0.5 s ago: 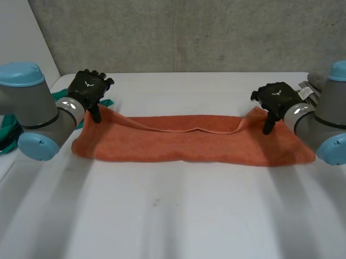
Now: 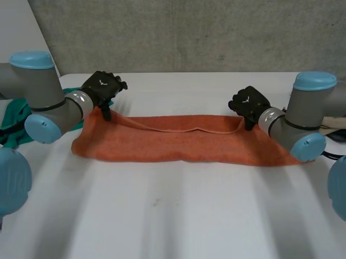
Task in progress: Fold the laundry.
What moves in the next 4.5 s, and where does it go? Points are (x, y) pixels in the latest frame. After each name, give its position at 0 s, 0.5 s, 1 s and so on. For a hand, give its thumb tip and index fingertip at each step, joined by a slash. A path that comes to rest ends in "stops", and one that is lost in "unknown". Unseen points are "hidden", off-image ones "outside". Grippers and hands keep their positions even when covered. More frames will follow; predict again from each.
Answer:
orange towel: (194, 139) (188, 127) (182, 114) (177, 94) (176, 95) (175, 105) (177, 112) (181, 114) (188, 141) (183, 153)
left robot hand: (108, 119)/(125, 88) (103, 100)/(116, 75) (98, 82)/(107, 61) (91, 52)/(96, 37) (94, 90)/(96, 79) (90, 123)/(94, 113) (83, 130)/(88, 119) (82, 123)/(86, 112) (68, 176)/(81, 162) (75, 144)/(88, 128)
right robot hand: (248, 128)/(232, 108) (253, 104)/(239, 84) (257, 79)/(246, 61) (263, 50)/(256, 31) (255, 97)/(247, 80) (251, 128)/(244, 114) (256, 141)/(250, 126) (265, 151)/(262, 130) (312, 163)/(300, 152) (296, 142)/(280, 127)

